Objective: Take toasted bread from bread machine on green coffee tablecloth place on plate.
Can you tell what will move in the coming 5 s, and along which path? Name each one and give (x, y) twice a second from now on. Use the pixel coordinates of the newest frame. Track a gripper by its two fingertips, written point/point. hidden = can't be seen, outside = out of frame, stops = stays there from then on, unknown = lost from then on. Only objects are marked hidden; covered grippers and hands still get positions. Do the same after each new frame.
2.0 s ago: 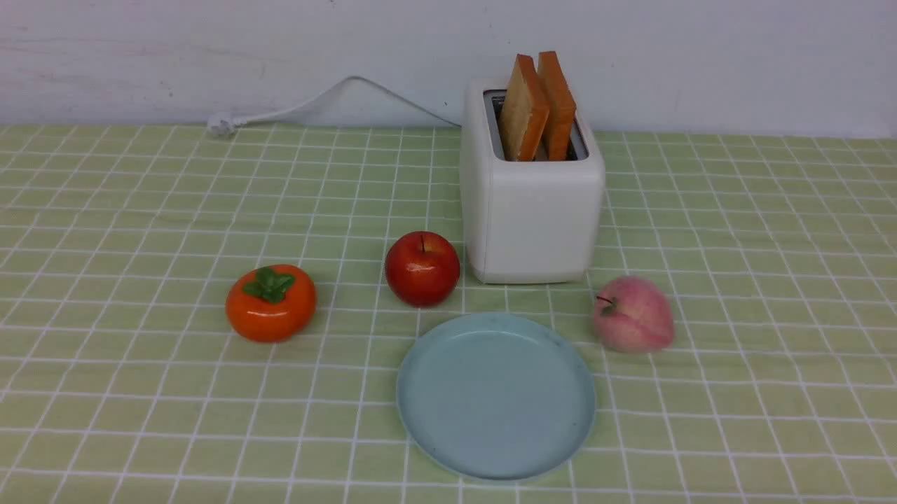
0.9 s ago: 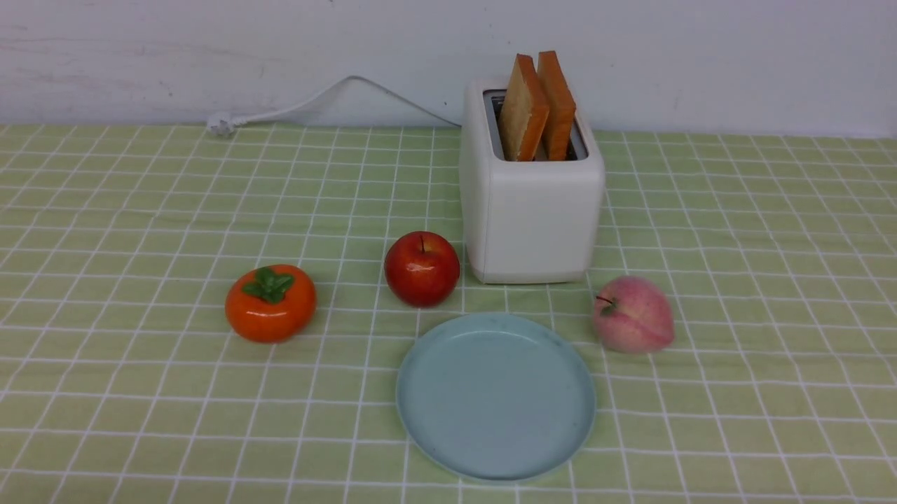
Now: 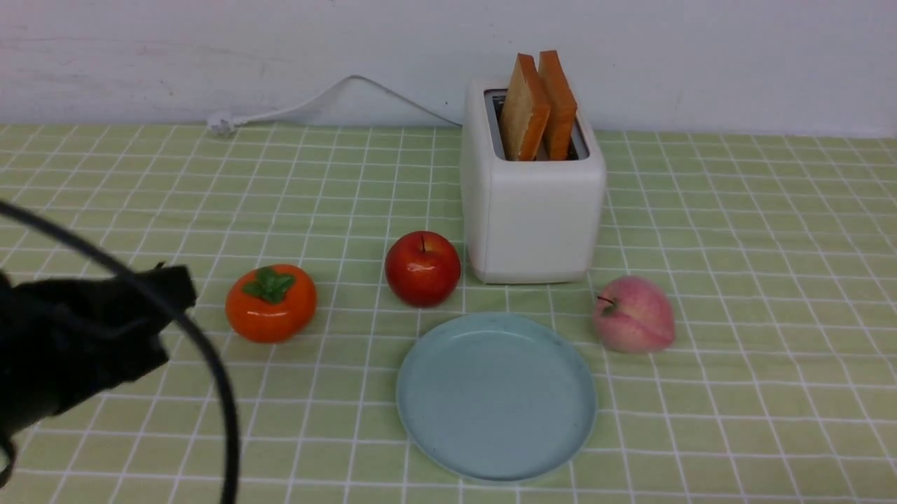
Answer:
toasted bread slice: (524, 115) (524, 115) (524, 115) (524, 115) (524, 115) (521, 114) (516, 113) (514, 54) (526, 196) (513, 371) (528, 384)
light blue plate: (496, 396) (496, 396) (496, 396) (496, 396) (496, 396) (496, 396) (496, 396) (496, 396) (496, 396) (496, 396) (514, 402)
robot's left gripper: (179, 284)/(179, 284) (441, 168)/(441, 168) (517, 138)/(546, 145) (498, 114)/(545, 122) (510, 133)/(552, 143) (497, 120)/(533, 129) (503, 119)/(523, 123) (504, 61)/(517, 63) (546, 80)/(561, 83) (502, 328)/(514, 331) (501, 339)/(520, 340)

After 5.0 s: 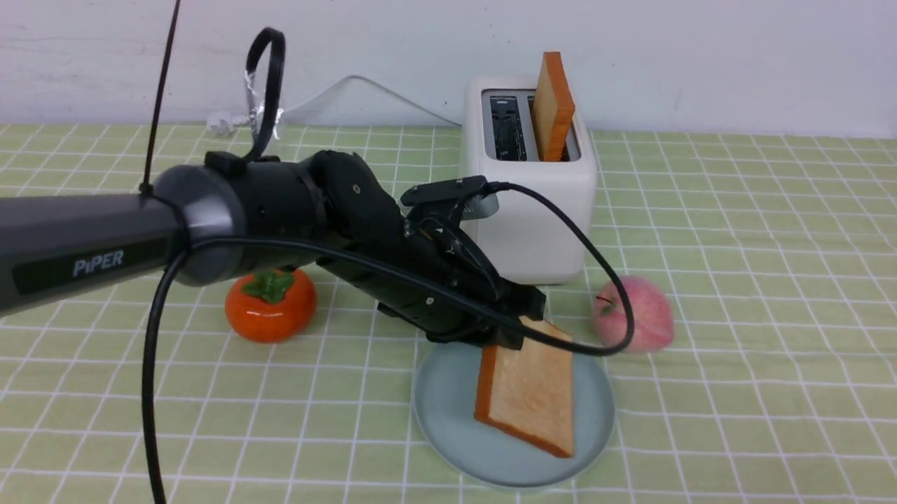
toasted bread slice: (528, 384) (500, 400) (510, 403) stops
toasted bread slice: (554, 112) (554, 112) (554, 112) (554, 112) (557, 112) (557, 112) (573, 77) (595, 33) (591, 117) (548, 242) (505, 367)
robot's left gripper: (501, 339)/(520, 340) (425, 356)/(495, 366) (374, 282)/(375, 283) (208, 382)/(208, 382) (180, 401)/(180, 401) stops
robot's right gripper: outside outside (863, 451)/(865, 451) (675, 211)/(678, 211) (547, 89)/(594, 89) (545, 119)/(564, 120) (550, 115)/(562, 116) outside (723, 136)/(737, 132) (603, 314)/(614, 313) (519, 341)/(528, 344)

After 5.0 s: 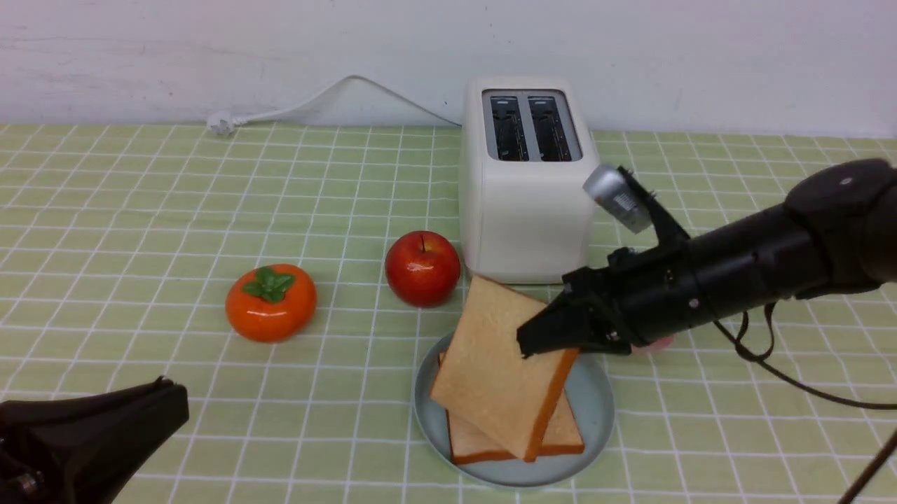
toasted bread slice: (505, 367) (512, 392) (517, 412) stops
robot's left gripper: (180, 398)/(180, 398) (180, 398)/(180, 398) (162, 393)/(162, 393) (140, 468)/(140, 468) outside outside outside outside outside (45, 487)/(45, 487) outside
robot's right gripper: (519, 341)/(528, 344) (539, 350)/(582, 355) (780, 318)/(801, 315) outside outside outside outside outside stops

